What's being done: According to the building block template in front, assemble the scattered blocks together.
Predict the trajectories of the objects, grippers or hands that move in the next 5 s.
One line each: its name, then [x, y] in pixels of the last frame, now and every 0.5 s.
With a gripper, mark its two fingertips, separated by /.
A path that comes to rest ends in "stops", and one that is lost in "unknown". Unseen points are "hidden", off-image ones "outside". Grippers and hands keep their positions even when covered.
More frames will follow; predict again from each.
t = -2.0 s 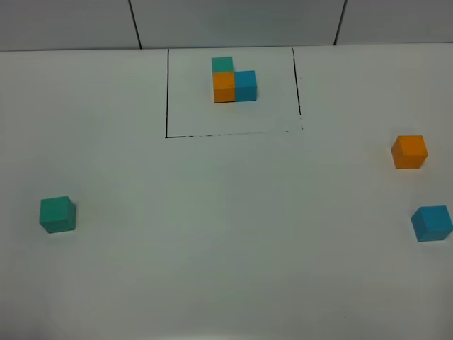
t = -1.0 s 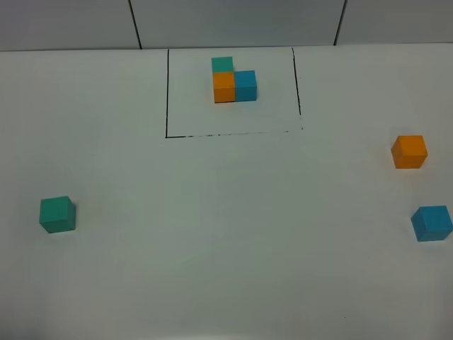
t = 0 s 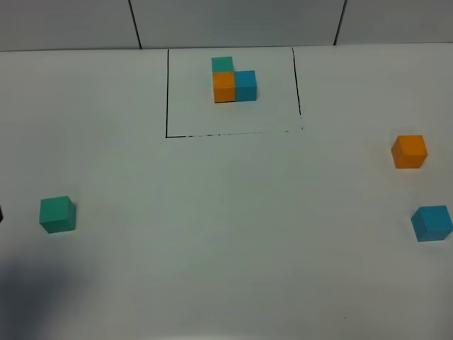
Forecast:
green cube: [57, 215] [57, 215] [57, 215] [57, 215] [57, 215] [57, 215] [62, 207] [99, 184] [186, 152] [229, 159] [239, 161]
left gripper: outside outside [59, 193]/[0, 198] [68, 201]/[8, 207] [78, 211]/[18, 219] [81, 219]/[29, 227] [76, 216]/[45, 216] [108, 194]/[84, 183] [192, 163]/[175, 152] [229, 173]/[226, 151] [235, 177]/[235, 153]

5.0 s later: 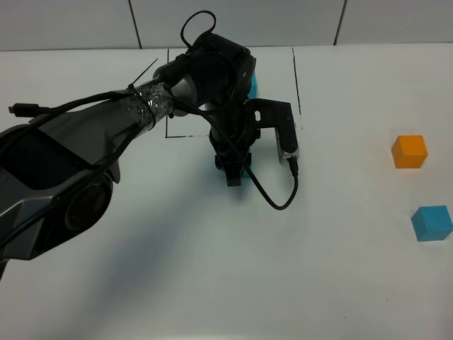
left gripper: [236, 177]/[236, 153] [237, 179]/[237, 148] [237, 180]/[237, 142] [240, 169]/[239, 128] [229, 143]/[213, 108] [181, 104]/[139, 76] [118, 104]/[65, 84] [48, 127]/[12, 115] outside outside outside

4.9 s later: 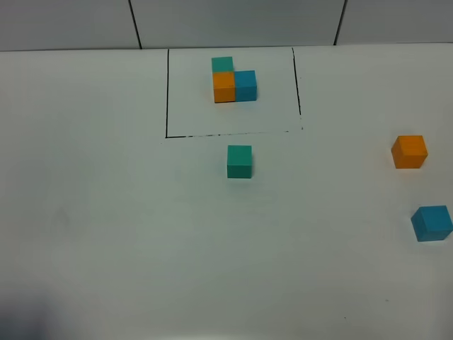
right gripper: outside outside outside outside outside outside outside outside [415, 168]/[452, 164] [391, 154]/[449, 148] [384, 157]/[442, 150]

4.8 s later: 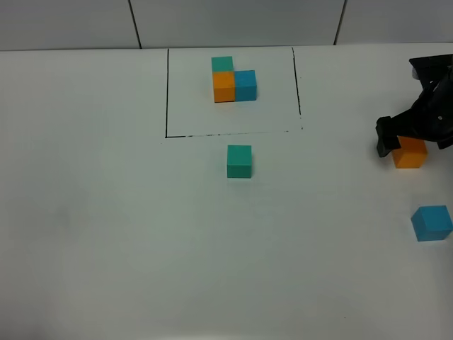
orange cube: [409, 152] [409, 152] [415, 153] [358, 160] [286, 186] [247, 193] [241, 197] [241, 195] [240, 188] [242, 182] [242, 182]
right gripper: [382, 156]/[441, 148] [387, 161]/[443, 156] [400, 161]/[432, 157] [342, 168]/[373, 165] [270, 194]/[302, 191] [231, 200]/[263, 198] [225, 205]/[256, 202] [225, 203]/[256, 201] [225, 197]/[255, 195] [227, 191]/[257, 189] [227, 191]/[257, 189]

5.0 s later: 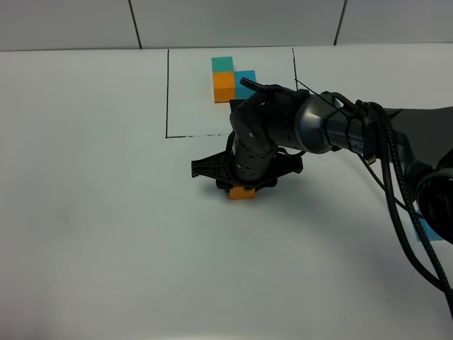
blue cube: [432, 223] [432, 223] [432, 223] [432, 223] [432, 223] [432, 223] [432, 223] [432, 223] [432, 223] [439, 222] [375, 181]
right gripper: [227, 191]/[257, 189] [227, 191]/[257, 189] [221, 189]/[260, 187] [213, 191]/[272, 186] [215, 172]/[283, 156] [333, 201]/[403, 190] [399, 229]/[452, 224] [405, 233]/[452, 229] [406, 242]/[452, 236] [423, 238]/[452, 233] [371, 200]/[386, 174]

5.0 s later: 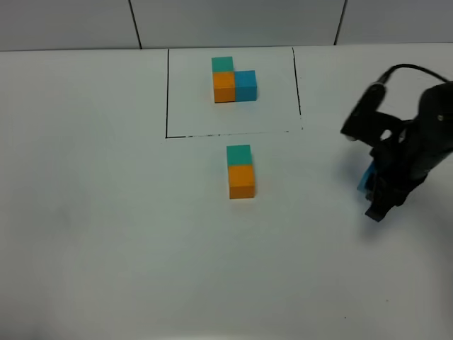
blue cube: [375, 181] [308, 187] [289, 178] [279, 179] [274, 179] [269, 180] [266, 180] stops
right gripper: [371, 200]/[386, 174] [312, 202]/[313, 177] [293, 196]/[292, 170] [283, 198]/[283, 171] [279, 198]/[278, 171] [274, 198]/[273, 171] [271, 199]/[269, 172] [269, 199]/[268, 172] [269, 199]/[268, 172] [270, 209]/[269, 164] [300, 145]/[312, 114]

